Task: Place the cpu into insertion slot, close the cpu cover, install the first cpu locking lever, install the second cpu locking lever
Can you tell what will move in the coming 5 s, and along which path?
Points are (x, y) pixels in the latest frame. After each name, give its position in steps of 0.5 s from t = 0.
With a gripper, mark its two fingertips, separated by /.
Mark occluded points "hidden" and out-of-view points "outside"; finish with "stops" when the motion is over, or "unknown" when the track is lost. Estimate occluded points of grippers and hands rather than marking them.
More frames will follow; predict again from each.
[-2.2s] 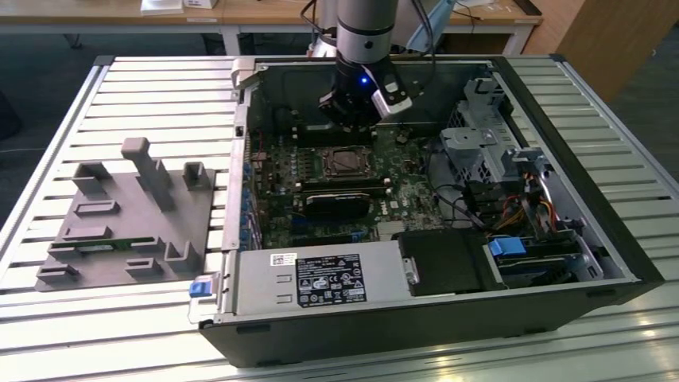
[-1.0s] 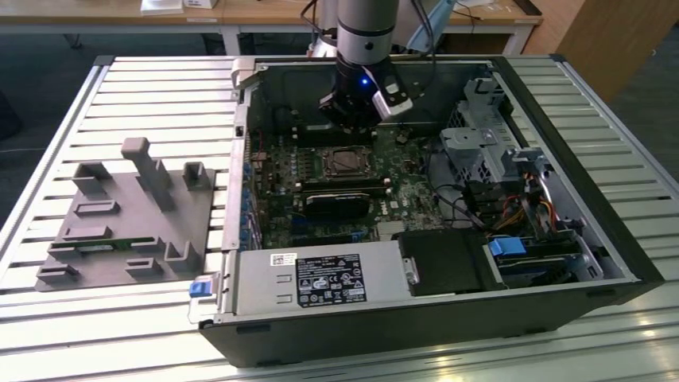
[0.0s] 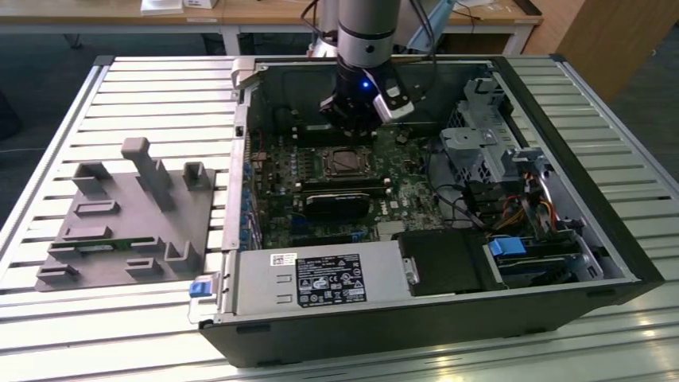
gripper: (360, 160)/(359, 160) (360, 162)/(360, 162) (361, 167)/(361, 167) (362, 170)/(362, 170) (363, 166)/(362, 166) (363, 164)/(363, 164) (364, 169)/(364, 169) (365, 173)/(365, 173) (365, 176)/(365, 176) (366, 181)/(366, 181) (367, 184)/(367, 184)

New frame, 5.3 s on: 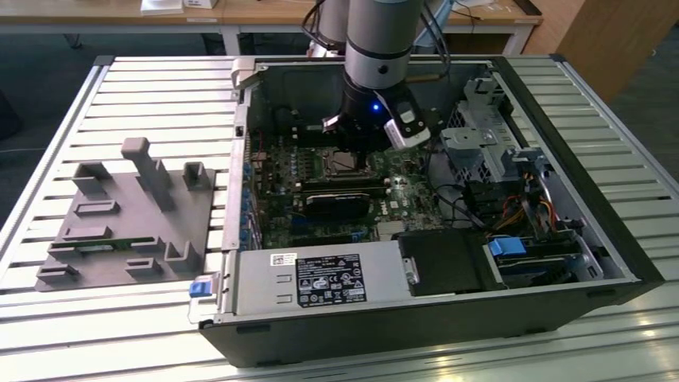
gripper: (367, 184)/(367, 184) (366, 185)/(365, 185) (356, 186)/(356, 186) (352, 187)/(352, 187) (352, 189)/(351, 189) (351, 190)/(351, 190) (351, 191)/(351, 191) (349, 192)/(349, 192) (345, 193)/(345, 193) stops

